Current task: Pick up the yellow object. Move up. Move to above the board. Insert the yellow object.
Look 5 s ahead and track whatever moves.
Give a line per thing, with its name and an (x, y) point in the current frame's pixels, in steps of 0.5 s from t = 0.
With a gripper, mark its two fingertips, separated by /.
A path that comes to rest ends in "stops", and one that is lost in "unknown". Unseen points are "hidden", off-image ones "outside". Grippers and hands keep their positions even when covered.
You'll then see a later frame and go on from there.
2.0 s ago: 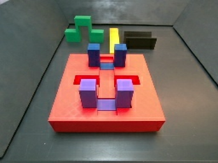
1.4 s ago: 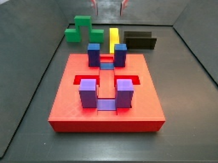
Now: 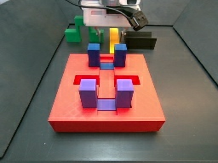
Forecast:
yellow bar: (114, 41) (114, 41) (114, 41) (114, 41) (110, 41) (107, 40) (106, 41) (107, 40) (107, 33) (107, 9) hidden
gripper: (121, 41)/(101, 41) (120, 44)/(100, 43) (118, 46)/(99, 46) (118, 47)/(99, 46) (118, 47)/(99, 46) (111, 47)/(102, 46) (111, 47)/(102, 46) (111, 46)/(103, 46) (112, 36)/(103, 36) (113, 5)/(102, 5) outside

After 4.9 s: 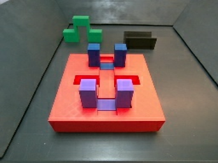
yellow bar: hidden hidden hidden hidden (116, 7) (122, 34) (117, 48) (112, 56) (108, 62) (106, 67) (106, 72)
gripper: outside outside outside outside (124, 5)/(104, 4) (129, 36)/(112, 37) (123, 47)/(106, 47) (118, 53)/(102, 54) (115, 60)/(99, 61) (114, 66)/(98, 65) (114, 71)/(99, 71)

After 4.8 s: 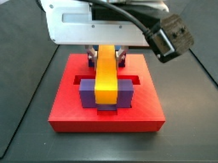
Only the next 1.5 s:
yellow bar: (106, 70) (106, 74) (107, 78) (107, 80)
gripper: (114, 68)/(98, 68) (114, 75)/(99, 74) (113, 80)/(99, 79) (113, 80)/(99, 79)

